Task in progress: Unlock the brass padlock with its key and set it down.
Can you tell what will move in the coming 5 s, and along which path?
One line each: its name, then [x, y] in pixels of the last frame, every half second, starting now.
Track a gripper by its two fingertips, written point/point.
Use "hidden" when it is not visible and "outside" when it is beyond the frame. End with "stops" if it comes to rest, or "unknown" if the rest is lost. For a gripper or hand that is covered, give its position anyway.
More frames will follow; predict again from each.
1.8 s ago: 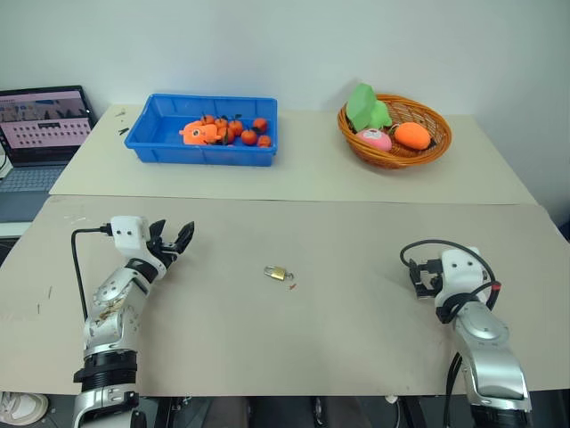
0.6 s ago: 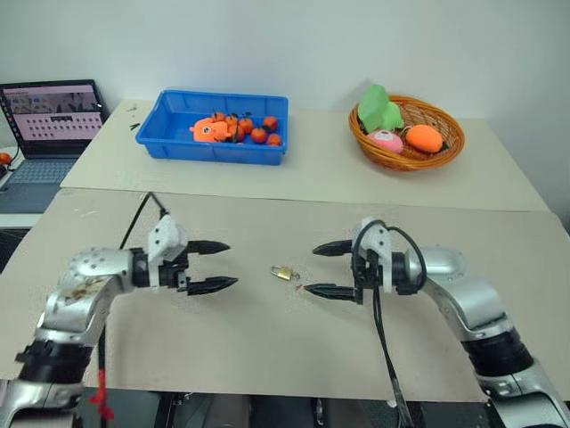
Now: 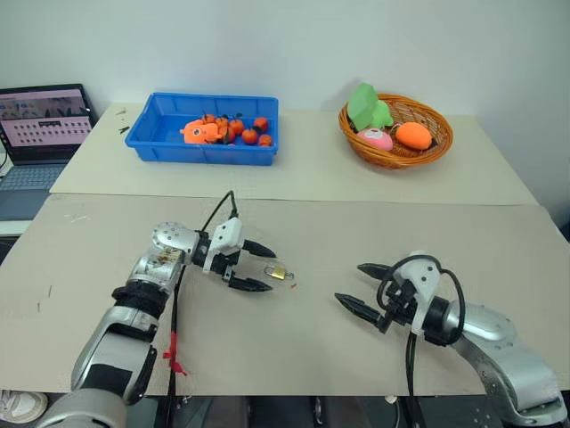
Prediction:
brass padlock: [276, 272] [276, 272] [278, 274] [273, 269] [259, 256] [249, 248] [254, 257] [257, 264] stops
small silver key: [289, 276] [289, 276] [291, 276] [286, 271] [274, 258] [265, 249] [270, 259] [273, 267] stops
left gripper: [276, 257]/[273, 289] [283, 261]/[278, 292] [283, 267]/[280, 284] [278, 263]/[276, 276] [264, 250]/[263, 264] [254, 241]/[254, 257] [259, 251]/[258, 266] [264, 259]/[261, 274] stops
right gripper: [357, 267]/[335, 294] [370, 253]/[342, 278] [373, 251]/[344, 276] [358, 248]/[334, 274] [323, 241]/[312, 267] [288, 237]/[289, 263] [282, 247]/[286, 271] [277, 255]/[283, 277] [281, 259]/[283, 269] [277, 258]/[279, 265] [276, 258]/[278, 264]

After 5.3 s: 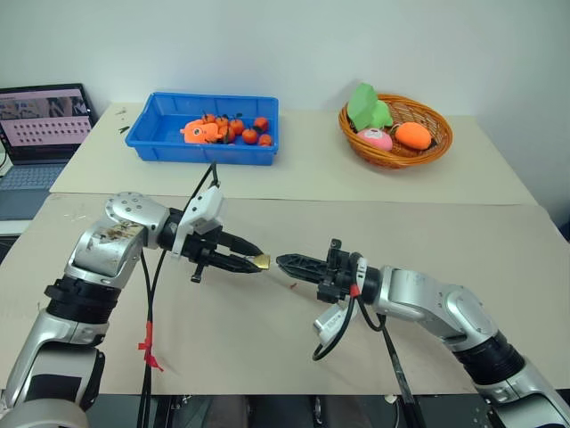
right gripper: [276, 259]/[278, 263] [276, 259]/[277, 263] [276, 259]/[276, 263] [276, 258]/[276, 263] [284, 254]/[284, 261] [278, 254]/[280, 267] [272, 254]/[273, 266] [268, 254]/[270, 265] [264, 256]/[267, 267] stops

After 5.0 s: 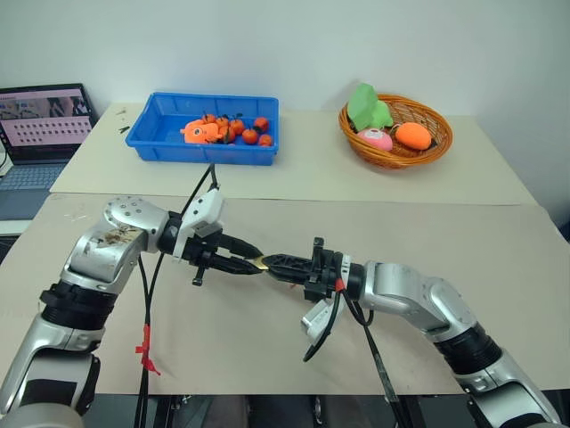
brass padlock: [256, 262] [256, 262] [260, 259] [267, 247] [267, 240] [268, 234] [269, 225] [269, 220] [270, 219] [272, 225] [275, 233]
left gripper: [263, 255]/[262, 271] [264, 255]/[263, 271] [266, 240]/[265, 271] [262, 221]/[261, 239] [262, 224]/[261, 230] [261, 225]/[260, 228] [262, 225]/[261, 228] [265, 225]/[264, 227] [266, 224]/[265, 227] [267, 222]/[266, 225] [260, 232]/[259, 235]
right gripper: [262, 259]/[265, 267] [262, 259]/[265, 267] [267, 256]/[270, 263] [275, 244]/[277, 251] [275, 238]/[277, 245] [276, 232]/[277, 239] [277, 223]/[277, 230] [277, 219]/[277, 226] [277, 217]/[277, 226] [278, 225]/[278, 233] [281, 232]/[281, 241]

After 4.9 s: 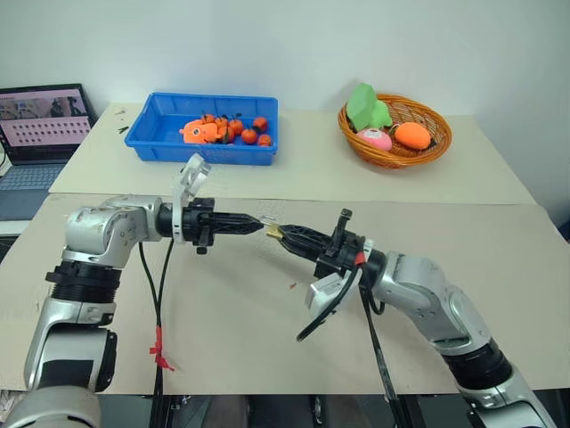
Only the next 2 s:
brass padlock: [273, 228] [287, 251] [273, 293] stops
left gripper: [265, 224]/[264, 226] [243, 266]/[242, 269] [241, 286]/[241, 291] [242, 290]/[241, 293] [248, 291]/[247, 295]
right gripper: [278, 227]/[278, 236] [293, 250]/[294, 258] [275, 291]/[279, 300] [276, 274]/[278, 300] [319, 248]/[305, 269]

